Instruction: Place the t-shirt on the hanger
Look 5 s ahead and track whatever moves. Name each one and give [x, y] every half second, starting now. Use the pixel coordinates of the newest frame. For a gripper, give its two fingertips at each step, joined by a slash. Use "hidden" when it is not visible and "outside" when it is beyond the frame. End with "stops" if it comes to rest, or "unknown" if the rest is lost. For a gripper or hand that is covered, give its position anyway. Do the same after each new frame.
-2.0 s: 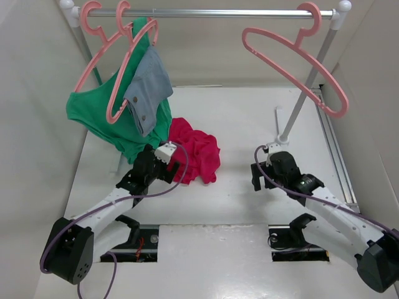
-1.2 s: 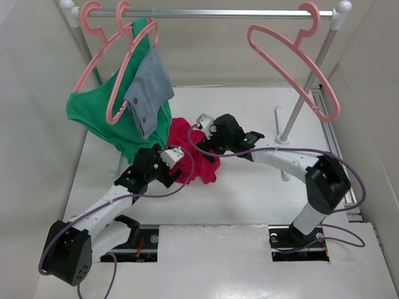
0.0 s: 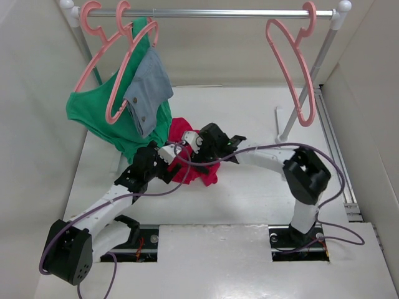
red t-shirt: [193, 153] [193, 157] [209, 180] [210, 182] [211, 183] [212, 182] [214, 176] [213, 176] [214, 183] [212, 181] [212, 178]
robot's left gripper: [157, 153]/[174, 168] [155, 153]/[172, 168] [157, 152]/[172, 169] [184, 141]/[195, 160] [202, 132]/[213, 148] [212, 137]/[218, 149] [212, 131]/[213, 132] [206, 131]/[206, 131] [198, 157]/[200, 159] [191, 146]/[195, 153] [174, 140]/[187, 156]
robot's right gripper: [197, 170]/[204, 154] [207, 169]/[207, 168] [221, 188]/[226, 165] [232, 177]/[239, 168] [240, 169]/[240, 169] [245, 174]/[245, 174] [259, 165]/[259, 165] [252, 166]/[253, 165] [242, 186]/[258, 176] [229, 199]/[242, 183] [210, 196]/[221, 170]

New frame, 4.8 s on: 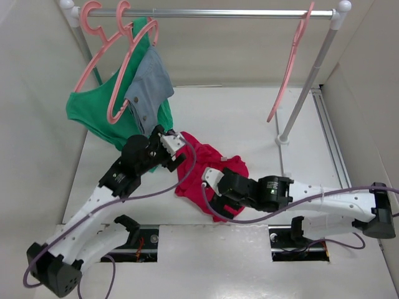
pink plastic hanger: [291, 62] [292, 62] [292, 62] [294, 62] [295, 60] [281, 55] [260, 63] [250, 112] [251, 139] [252, 140] [256, 145]
robot's left gripper: [171, 135]/[184, 152] [176, 146]/[189, 161] [179, 156]/[191, 171] [180, 157]/[192, 173] [180, 159]/[191, 176] [179, 159]/[191, 176] [180, 158]/[191, 175] [189, 155]/[199, 169] [192, 147]/[202, 160] [198, 151]/[199, 153] [200, 148]/[205, 154]
robot's right gripper: [220, 207]/[229, 184] [226, 157]/[244, 130] [291, 75]/[326, 75] [284, 72]/[306, 70] [293, 69]/[304, 68] [290, 69]/[291, 69] [268, 70]/[270, 69] [257, 131]/[258, 131] [261, 142]/[262, 141] [262, 141]/[263, 140] [266, 151]/[266, 150]

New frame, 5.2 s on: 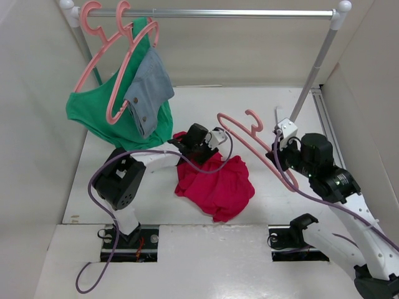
red t-shirt: [213, 178] [213, 178] [212, 178] [212, 178] [211, 178] [210, 177] [209, 175] [210, 168] [211, 159] stops
pink plastic hanger: [258, 148] [259, 155] [253, 170] [245, 173] [242, 177] [238, 174] [237, 169] [238, 156] [244, 142] [242, 139] [238, 142]
robot's left gripper: [201, 150]/[206, 157] [204, 147]/[204, 148] [202, 143]/[203, 144] [201, 144]/[201, 145] [200, 144]/[201, 144] [201, 137]/[202, 138] [202, 142]/[203, 143] [220, 124]/[220, 125] [241, 116]/[242, 118] [232, 125]/[234, 136] [212, 105]/[216, 131]
robot's right gripper: [266, 153]/[267, 152] [267, 161]/[268, 160] [260, 176]/[261, 175] [253, 179]/[253, 178] [252, 183]/[253, 183] [248, 184]/[249, 183] [246, 179]/[247, 179] [248, 164]/[249, 163] [252, 145]/[253, 144] [257, 148]/[258, 147] [252, 152]/[253, 151]

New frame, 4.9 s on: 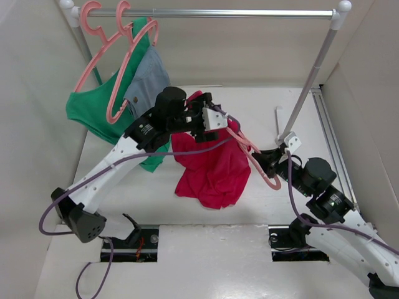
red t-shirt: [210, 156] [210, 159] [211, 164] [211, 167] [211, 168] [211, 173] [211, 173] [211, 173] [212, 174] [218, 173] [218, 169]
pink plastic hanger: [238, 141] [234, 145] [235, 153] [235, 154] [230, 147] [218, 160] [217, 165] [218, 164] [215, 153] [211, 150] [215, 151]
robot's left gripper: [214, 106]/[218, 129] [222, 106]/[220, 133] [223, 129]/[221, 134] [222, 139]/[222, 141] [214, 138]/[213, 141] [195, 152]/[195, 154] [193, 155]/[192, 158] [193, 156]/[192, 158] [190, 146]/[190, 149] [187, 144]/[188, 146] [197, 147]/[197, 150]
robot's right gripper: [253, 151]/[254, 150] [248, 154]/[249, 153] [250, 157]/[251, 157] [250, 160]/[251, 159] [245, 152]/[262, 140] [237, 135]/[251, 122] [226, 152]/[235, 147] [222, 158]/[224, 157] [252, 154]/[252, 154] [269, 155]/[269, 155] [249, 150]/[256, 144]

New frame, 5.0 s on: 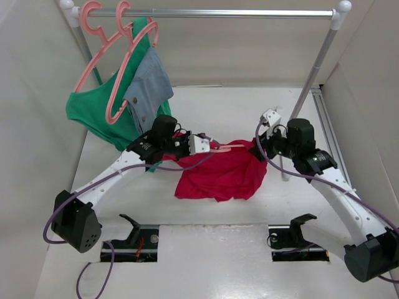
red t-shirt: [218, 169] [220, 171] [220, 172] [229, 173] [235, 174] [238, 175] [234, 173] [233, 173] [232, 173] [229, 173] [226, 171]
pink plastic hanger: [215, 151] [218, 155] [218, 156] [229, 155] [238, 157] [242, 157] [237, 156] [235, 156] [233, 155] [228, 153] [224, 151]
robot's left gripper: [198, 147]/[198, 150] [201, 152]/[201, 154] [202, 152]/[202, 154] [200, 142]/[200, 144] [198, 132]/[198, 143] [208, 126]/[209, 146] [239, 116]/[236, 141] [239, 133]/[239, 134] [238, 135]/[238, 137] [231, 132]/[232, 133] [230, 129]/[231, 130]
robot's right gripper: [248, 150]/[257, 141] [234, 159]/[242, 144] [230, 160]/[231, 158] [238, 155]/[239, 154] [248, 160]/[249, 159] [249, 159]/[249, 158] [243, 158]/[243, 157] [242, 158]/[242, 157] [239, 162]/[247, 147] [270, 139]/[289, 137] [261, 161]/[275, 161]

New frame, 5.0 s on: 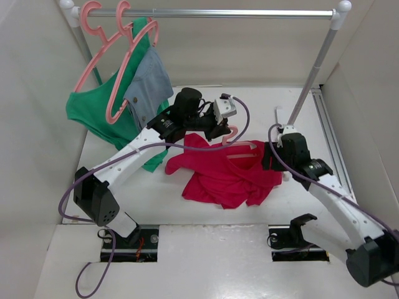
red t-shirt: [226, 171] [227, 170] [228, 167] [225, 169] [224, 169] [225, 167] [231, 166] [244, 169] [249, 171] [255, 171] [260, 168]
pink plastic hanger: [224, 151] [224, 152] [224, 156] [223, 155] [222, 154] [224, 150] [235, 147] [251, 148] [256, 150] [263, 148] [271, 142]
robot's left gripper: [230, 129]/[231, 131] [230, 128]/[231, 130] [228, 138]/[228, 139] [228, 136]/[228, 138] [225, 135]/[225, 136] [225, 133]/[225, 135] [214, 107]/[219, 133] [193, 110]/[205, 133] [196, 136]/[197, 138] [188, 137]/[189, 139] [183, 136]/[184, 137]
robot's right gripper: [262, 161]/[277, 161] [265, 156]/[265, 156] [271, 132]/[271, 132] [256, 144]/[264, 137] [245, 153]/[252, 139] [233, 149]/[233, 149] [247, 146]/[248, 145] [262, 149]/[262, 148] [270, 149]/[270, 148] [278, 149]/[279, 148] [286, 145]/[286, 144]

